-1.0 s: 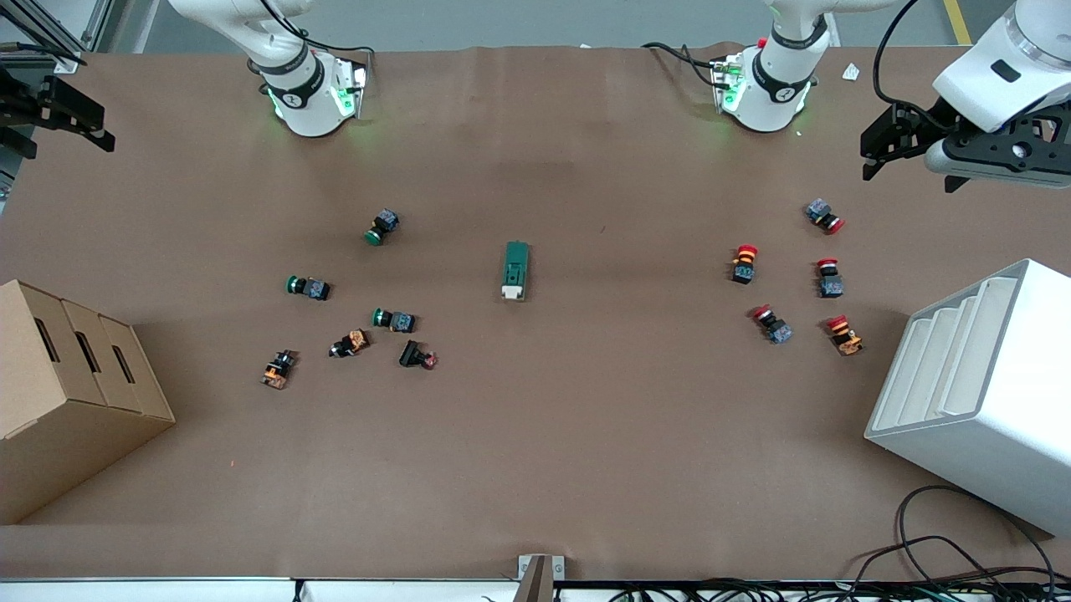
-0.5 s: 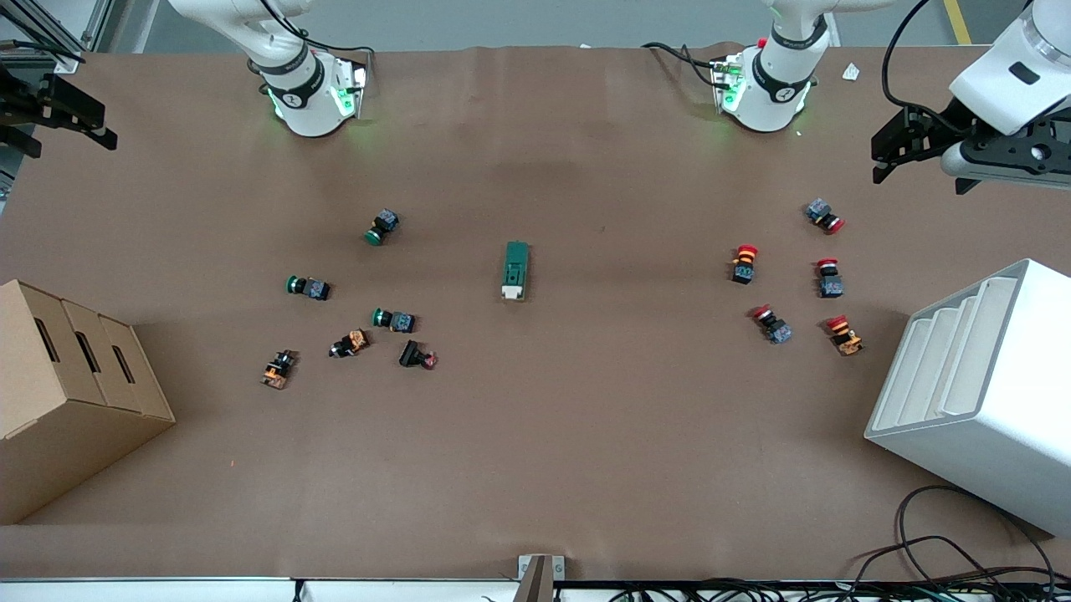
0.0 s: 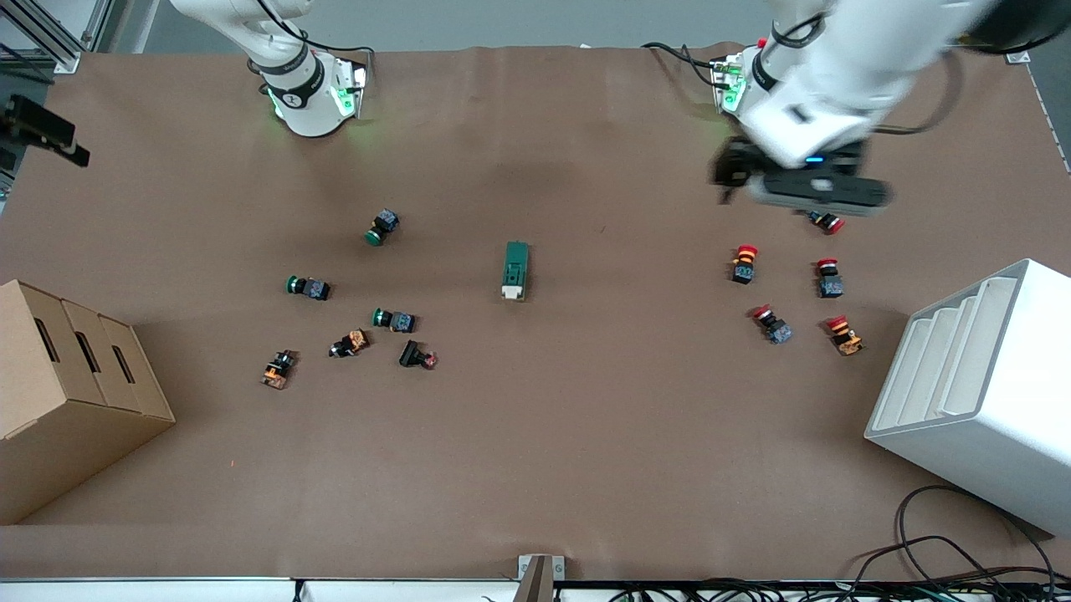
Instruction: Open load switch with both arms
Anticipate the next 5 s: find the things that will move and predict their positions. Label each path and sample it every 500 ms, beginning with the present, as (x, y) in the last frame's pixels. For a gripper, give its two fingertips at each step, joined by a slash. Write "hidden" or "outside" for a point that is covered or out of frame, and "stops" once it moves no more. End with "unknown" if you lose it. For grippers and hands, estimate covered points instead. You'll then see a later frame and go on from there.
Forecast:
left gripper: (85, 164)/(10, 171) (128, 228)/(59, 218) (281, 304)/(221, 295) (397, 353)/(346, 340) (470, 348)/(426, 336) (501, 331)/(463, 322) (512, 315)/(481, 309) (522, 299)/(499, 297) (523, 290)/(501, 289) (523, 281)/(503, 281) (522, 274)/(503, 274)
right gripper: (723, 204)/(797, 212) (573, 205)/(637, 208) (523, 216)/(578, 212) (499, 227)/(546, 225) (500, 240)/(543, 239) (501, 245)/(543, 245) stops

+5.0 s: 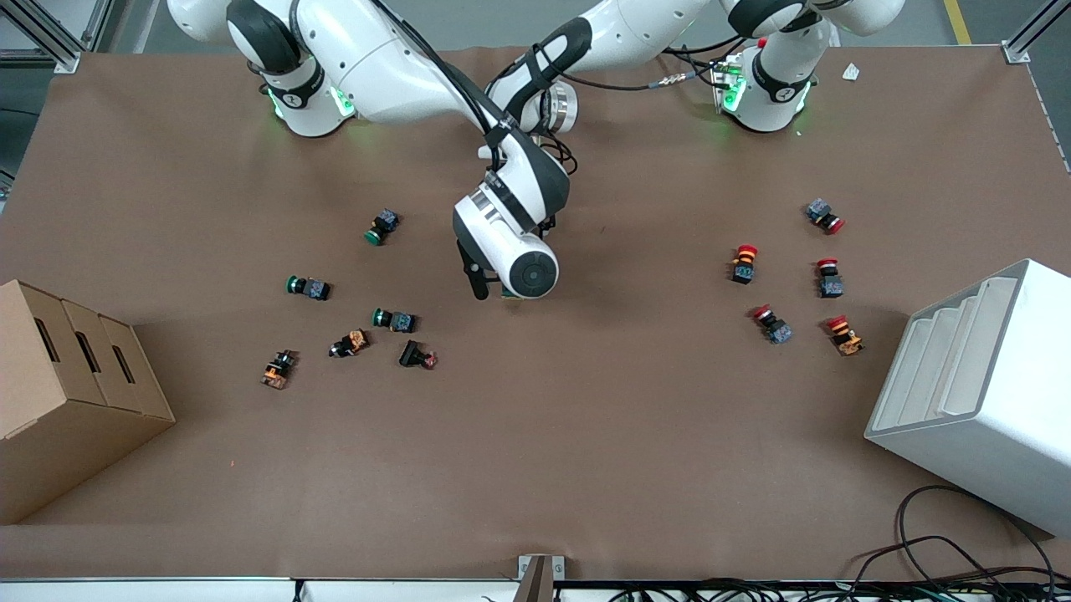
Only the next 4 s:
left gripper: (524, 273)/(505, 273) (489, 307)/(455, 303) (386, 332)/(340, 339) (279, 339)/(211, 341) (230, 326)/(161, 327) (181, 313)/(110, 312) (138, 295)/(65, 293) (128, 247)/(54, 247) (118, 200)/(43, 200)
right gripper: (499, 247)/(541, 247) (497, 248)/(540, 249) (487, 252)/(534, 252) (490, 258)/(544, 251) (597, 250)/(661, 247) (704, 242)/(779, 244) (801, 234)/(884, 239) (833, 217)/(915, 223) (866, 200)/(946, 208)

